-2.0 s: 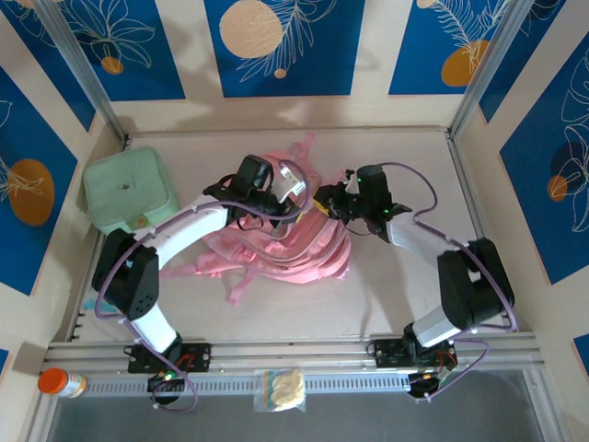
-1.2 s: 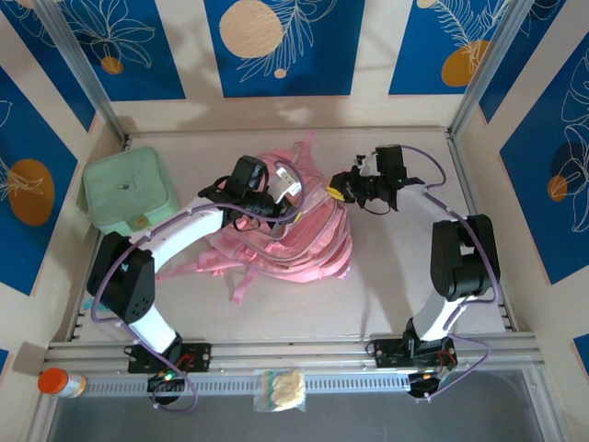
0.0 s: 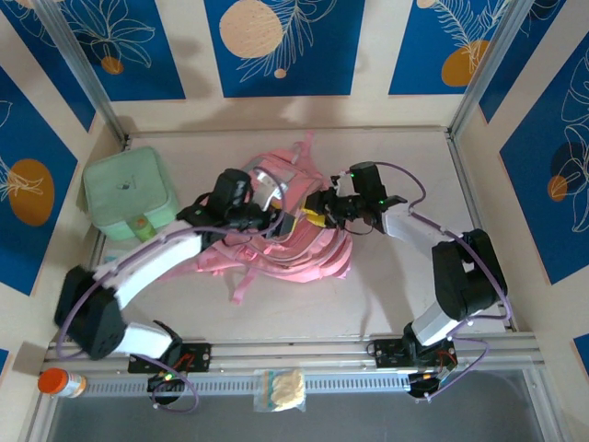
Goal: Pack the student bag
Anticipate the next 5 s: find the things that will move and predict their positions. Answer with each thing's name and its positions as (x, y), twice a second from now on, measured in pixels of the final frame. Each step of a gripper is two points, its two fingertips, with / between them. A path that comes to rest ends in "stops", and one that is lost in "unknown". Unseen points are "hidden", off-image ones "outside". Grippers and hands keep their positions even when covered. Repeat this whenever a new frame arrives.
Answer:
robot's left gripper: (287, 213)/(296, 221) (259, 259)/(274, 265) (259, 255)/(273, 263) (263, 251)/(275, 259) (272, 242)/(283, 252) (274, 245)/(283, 252) (271, 245)/(272, 245) (264, 240)/(264, 240) (235, 222)/(250, 229) (266, 217)/(281, 236) (280, 205)/(283, 208)
robot's right gripper: (301, 209)/(308, 216) (294, 212)/(301, 219) (294, 217)/(302, 224) (298, 218)/(302, 221) (301, 219)/(301, 220) (299, 219)/(300, 219) (300, 219)/(301, 220) (300, 222)/(301, 222) (285, 211)/(285, 212) (284, 210)/(285, 210) (290, 200)/(299, 207)

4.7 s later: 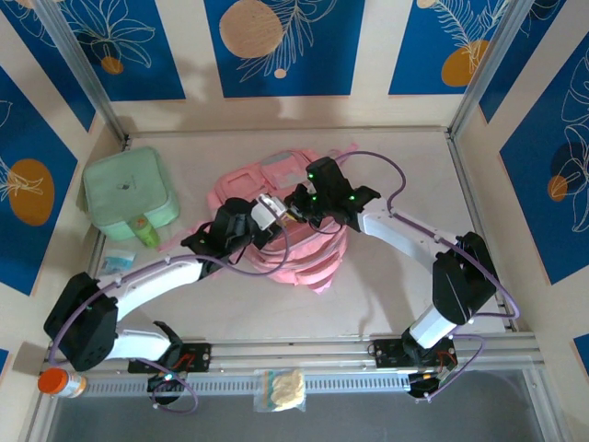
pink backpack: (283, 215) (283, 212) (283, 211) (283, 211) (280, 212) (275, 214) (270, 216) stops
robot's left gripper: (268, 206)/(280, 220) (280, 198)/(284, 203) (292, 187)/(301, 198) (305, 193)/(306, 194) (304, 192)/(306, 193) (302, 193)/(304, 194) (303, 194)/(305, 195) (303, 200)/(304, 201) (304, 208)/(305, 209) (301, 221)/(303, 222) (300, 225)/(308, 231)
robot's right gripper: (284, 210)/(285, 211) (323, 190)/(333, 199) (337, 195)/(341, 200) (332, 194)/(333, 195) (321, 194)/(321, 194) (314, 192)/(314, 192) (306, 197)/(306, 197) (303, 201)/(304, 202) (302, 210)/(303, 210) (315, 214)/(315, 214) (332, 207)/(332, 207)

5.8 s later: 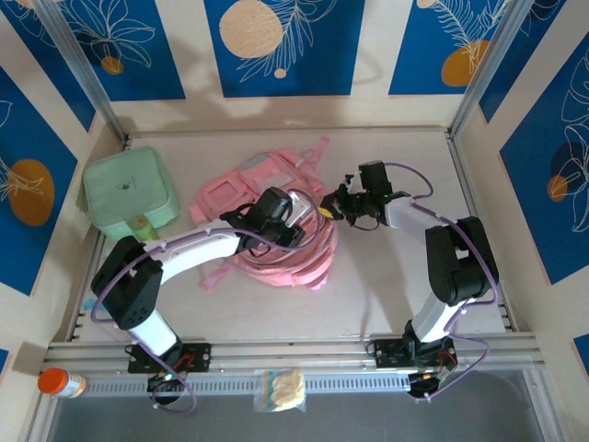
pink backpack: (268, 216) (265, 215) (263, 215) (261, 215) (261, 215) (260, 215) (256, 215) (256, 215) (255, 216) (253, 219) (246, 219)
robot's left gripper: (290, 225)/(300, 233) (290, 216)/(291, 216) (291, 220)/(292, 220) (289, 227)/(295, 231) (290, 222)/(290, 222) (284, 217)/(284, 217) (277, 210)/(278, 210) (276, 207)/(277, 207) (275, 203)/(275, 203) (275, 198)/(275, 198) (277, 203)/(277, 203)
robot's right gripper: (319, 208)/(319, 208) (306, 203)/(306, 203) (302, 206)/(302, 206) (316, 204)/(316, 204) (316, 211)/(316, 211) (298, 202)/(298, 202) (305, 199)/(308, 201) (304, 192)/(308, 195) (298, 194)/(298, 194) (289, 201)/(289, 201) (278, 200)/(278, 200)

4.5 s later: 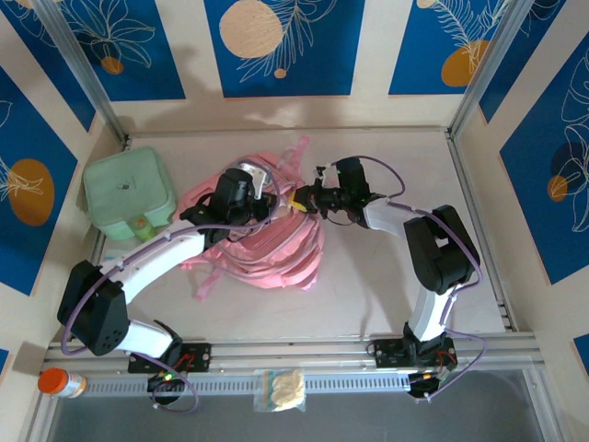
pink backpack: (253, 219) (246, 219) (244, 219) (244, 219) (244, 219) (248, 218) (263, 213) stops
robot's left gripper: (275, 198)/(275, 198) (277, 203)/(277, 203) (278, 222)/(278, 222) (269, 224)/(284, 229) (200, 242)/(219, 236) (208, 237)/(221, 227) (243, 236)/(251, 230) (238, 237)/(244, 231) (234, 242)/(242, 235) (233, 242)/(241, 235) (226, 238)/(233, 232)
robot's right gripper: (288, 201)/(288, 201) (278, 200)/(278, 200) (281, 207)/(282, 209) (305, 204)/(315, 212) (268, 258)/(283, 255) (253, 247)/(268, 246) (274, 233)/(289, 232) (267, 249)/(283, 248) (276, 249)/(287, 249) (279, 251)/(279, 251) (301, 239)/(301, 239)

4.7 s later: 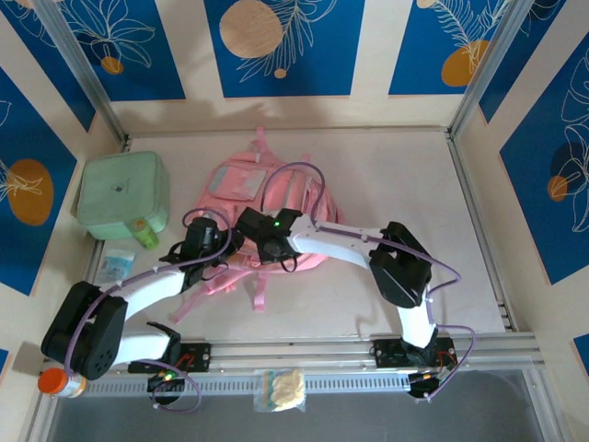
pink backpack: (264, 213) (268, 211) (273, 209) (274, 208) (274, 208) (274, 206) (275, 206) (276, 205) stops
robot's left gripper: (231, 243)/(239, 237) (225, 227)/(233, 221) (213, 215)/(224, 205) (241, 242)/(251, 229) (247, 234)/(255, 222) (243, 226)/(250, 213) (257, 224)/(264, 212) (262, 225)/(265, 217) (264, 215)/(264, 215) (241, 203)/(242, 203) (243, 224)/(252, 209)
robot's right gripper: (281, 249)/(281, 249) (301, 232)/(301, 232) (278, 234)/(278, 234) (276, 236)/(276, 236) (275, 236)/(275, 236) (277, 236)/(277, 236) (278, 237)/(278, 237) (281, 236)/(281, 236) (291, 231)/(291, 231) (301, 218)/(301, 218) (298, 228)/(298, 228)

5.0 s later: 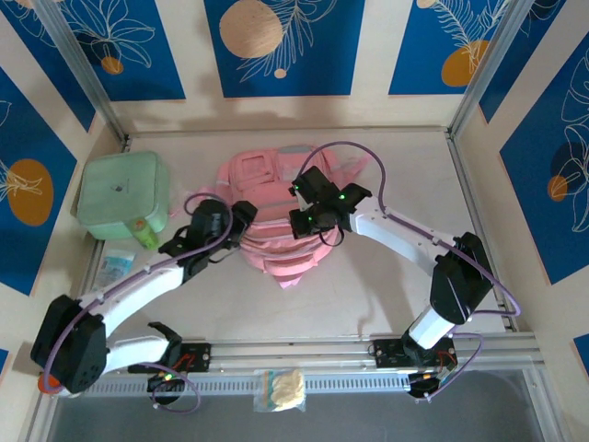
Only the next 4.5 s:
pink backpack: (281, 206) (281, 206) (265, 202) (263, 197) (263, 196) (263, 197) (258, 197) (255, 196) (253, 195) (259, 189)
robot's left gripper: (244, 224)/(253, 209) (263, 224)/(268, 212) (236, 207)/(236, 206) (226, 201)/(227, 201) (229, 200)/(229, 200) (229, 201)/(229, 200) (227, 198)/(227, 198) (210, 204)/(226, 193) (158, 236)/(191, 232) (174, 216)/(206, 217)
robot's right gripper: (298, 228)/(298, 228) (296, 229)/(296, 229) (317, 224)/(317, 224) (300, 220)/(308, 217) (274, 232)/(284, 225) (284, 226)/(284, 226) (296, 204)/(296, 204) (323, 202)/(342, 196) (387, 222)/(419, 227) (373, 207)/(402, 207)

